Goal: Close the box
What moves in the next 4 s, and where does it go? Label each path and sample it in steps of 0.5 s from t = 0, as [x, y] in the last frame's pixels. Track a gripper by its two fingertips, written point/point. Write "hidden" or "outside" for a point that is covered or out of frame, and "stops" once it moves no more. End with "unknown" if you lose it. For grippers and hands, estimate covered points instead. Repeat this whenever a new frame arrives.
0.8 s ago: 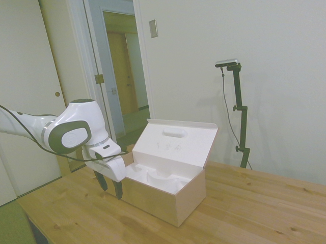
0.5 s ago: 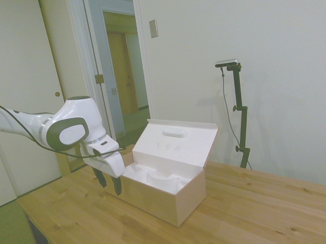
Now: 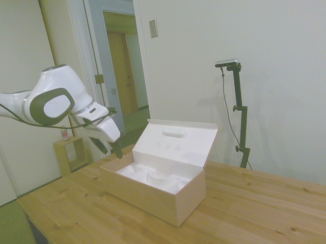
gripper: [120, 157]/[107, 153] [134, 122]/[121, 123] [151, 108]/[138, 109] [170, 102]/[157, 103] [179, 102]/[167, 103] [185, 111]/[174, 112] [190, 127]/[178, 126] [182, 121]/[169, 119] [161, 134]/[149, 130]

